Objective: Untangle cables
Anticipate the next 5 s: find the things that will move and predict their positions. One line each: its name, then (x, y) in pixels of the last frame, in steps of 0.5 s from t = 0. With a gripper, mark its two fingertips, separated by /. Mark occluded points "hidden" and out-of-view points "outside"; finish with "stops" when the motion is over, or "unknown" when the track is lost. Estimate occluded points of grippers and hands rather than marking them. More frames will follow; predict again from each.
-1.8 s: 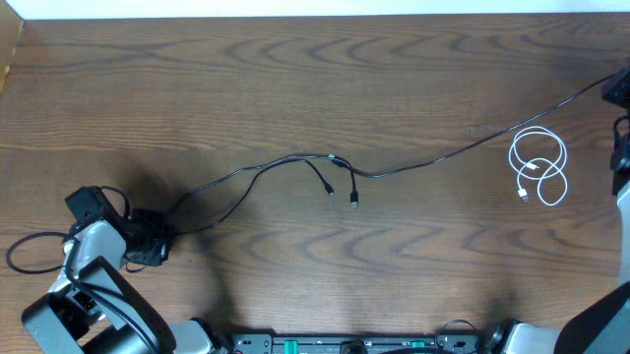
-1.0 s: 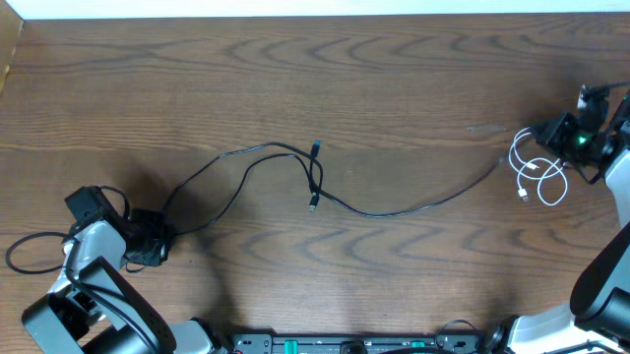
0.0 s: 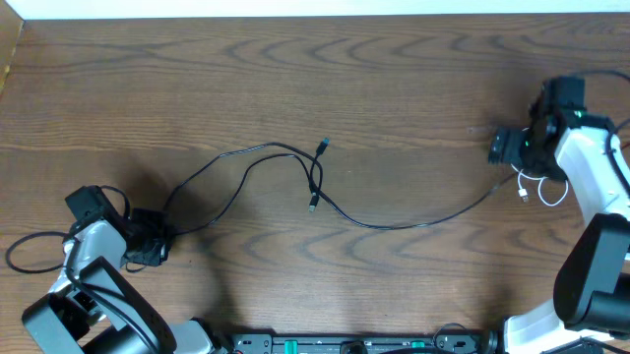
long black cable: (453, 206) (443, 199) (443, 192) (443, 192) (443, 192) (443, 192) (443, 192) (443, 192) (443, 192) (438, 180) (441, 165)
robot's right gripper: (494, 152)/(541, 166) (459, 180)/(506, 188) (436, 139)/(470, 163) (426, 116)/(449, 151) (352, 136)/(366, 138) (285, 166)/(302, 159) (284, 182)/(298, 177) (290, 188)/(303, 183) (297, 192)/(304, 189) (281, 179)/(281, 179) (288, 127)/(288, 127)

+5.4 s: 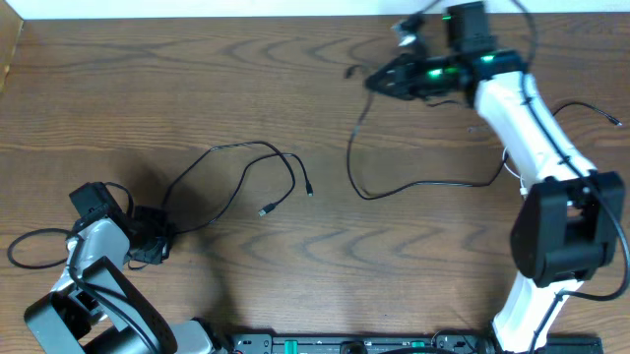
long black cable: (458, 157) (489, 154) (499, 149) (497, 143) (496, 140) (496, 140) (501, 141) (526, 148) (550, 154) stops
shorter black cable: (238, 181) (238, 181) (238, 181) (238, 181) (243, 179) (252, 176) (259, 174) stops
coiled white cable: (535, 165) (538, 165) (544, 166) (547, 166) (547, 166) (547, 166) (551, 168) (569, 175) (588, 183) stops
robot's left gripper: (175, 231)/(176, 230) (175, 231)/(176, 230) (175, 231)/(176, 229) (175, 231)/(176, 229) (177, 230)/(177, 228) (201, 211)/(202, 209) (201, 211)/(202, 209) (203, 211)/(203, 209) (205, 210)/(205, 209) (206, 206)/(207, 205) (206, 200)/(228, 172)
robot's right gripper: (375, 84)/(375, 84) (498, 88)/(498, 88) (554, 105)/(554, 105) (537, 113)/(573, 124) (471, 86)/(504, 97) (412, 106)/(417, 107) (383, 109)/(383, 109) (417, 122)/(417, 122) (492, 138)/(492, 138) (447, 132)/(464, 133) (345, 112)/(356, 108)

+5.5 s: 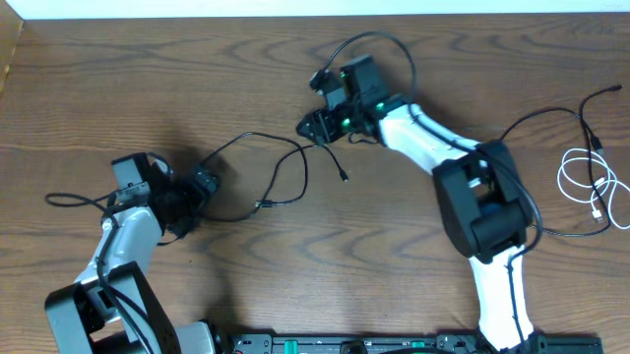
shorter black cable: (264, 175) (261, 182) (255, 196) (252, 199) (251, 201) (251, 206) (271, 212) (282, 213) (282, 213) (280, 211) (277, 206)
robot's left gripper: (194, 212)/(218, 179) (176, 226)/(197, 188) stops
robot's right gripper: (297, 130)/(315, 121) (294, 154)/(312, 150) (275, 202)/(295, 197) (286, 202)/(310, 178) (275, 207)/(290, 186) (288, 186)/(288, 186) (323, 192)/(326, 188) (309, 204)/(318, 172) (304, 214)/(304, 172) (300, 192)/(306, 150) (313, 191)/(320, 154)

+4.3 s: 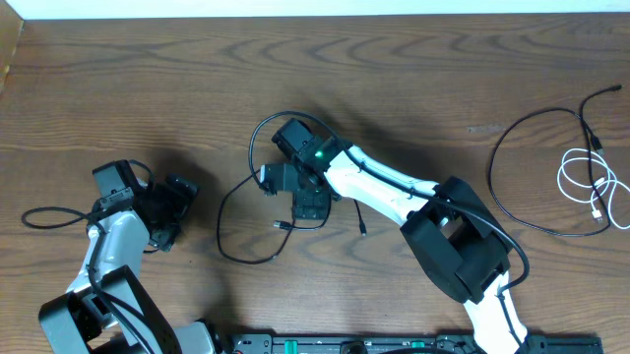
shorter black cable: (282, 213) (277, 206) (277, 206) (288, 208) (325, 167) (372, 140) (420, 120) (482, 138) (511, 144) stops
robot's right gripper: (303, 212)/(304, 169) (305, 187)/(316, 146) (315, 188)/(316, 174) (316, 178)/(316, 178) (366, 141)/(366, 141) (422, 127)/(422, 127) (467, 81)/(467, 81) (579, 60)/(579, 60) (512, 72)/(560, 84) (491, 80)/(541, 93) (491, 80)/(541, 93)

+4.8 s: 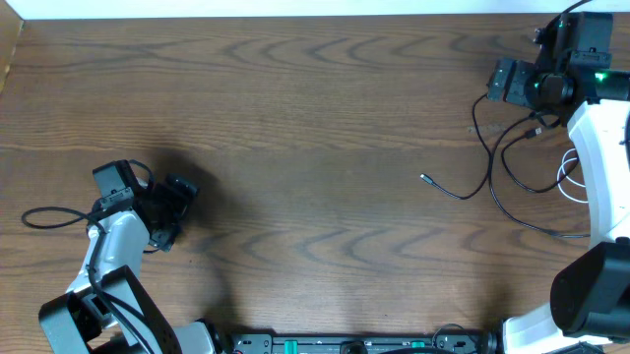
robot's right gripper: (491, 80)/(541, 93) (491, 80)/(541, 93) (491, 80)/(541, 93) (491, 80)/(541, 93) (491, 80)/(541, 93) (484, 65)/(541, 73) (496, 61)/(559, 68) (479, 103)/(537, 110) (463, 202)/(515, 210) (452, 234)/(499, 240) (449, 256)/(495, 262)

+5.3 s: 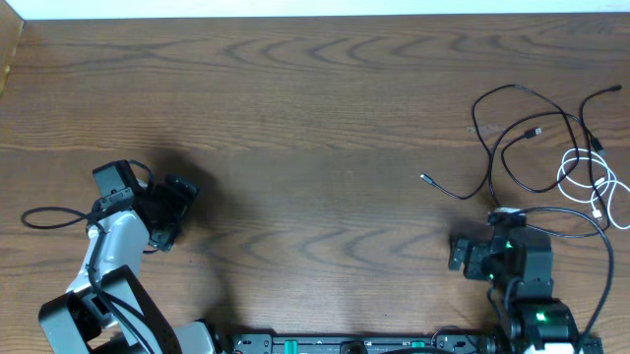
robot's right gripper: (452, 235)/(499, 240) (471, 200)/(524, 200) (476, 193)/(531, 191) (470, 196)/(522, 195) (470, 194)/(522, 192) (467, 197)/(518, 196) stops

